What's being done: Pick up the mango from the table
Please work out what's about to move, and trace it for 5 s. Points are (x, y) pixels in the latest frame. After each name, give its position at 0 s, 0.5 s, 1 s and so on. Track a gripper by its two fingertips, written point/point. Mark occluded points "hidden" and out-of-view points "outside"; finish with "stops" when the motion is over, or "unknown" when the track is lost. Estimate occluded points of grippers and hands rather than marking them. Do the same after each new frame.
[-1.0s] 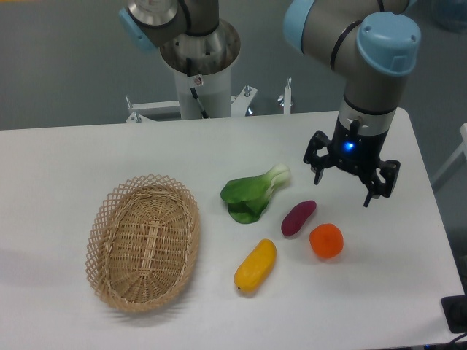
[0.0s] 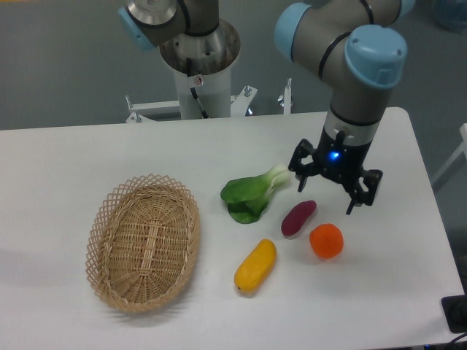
yellow mango: (255, 265) (255, 265) (255, 265) (255, 265) (255, 265) (252, 266) (254, 267) (282, 245) (303, 225) (313, 215) (315, 213)
gripper: (350, 208)/(306, 187) (297, 227)/(257, 208) (272, 254)/(236, 234) (270, 266)/(235, 248) (271, 272)/(235, 254) (264, 273)/(236, 261) (265, 272)/(245, 263) (297, 255)/(274, 246) (316, 231)/(292, 220) (327, 222)/(302, 211) (327, 219)/(302, 208)

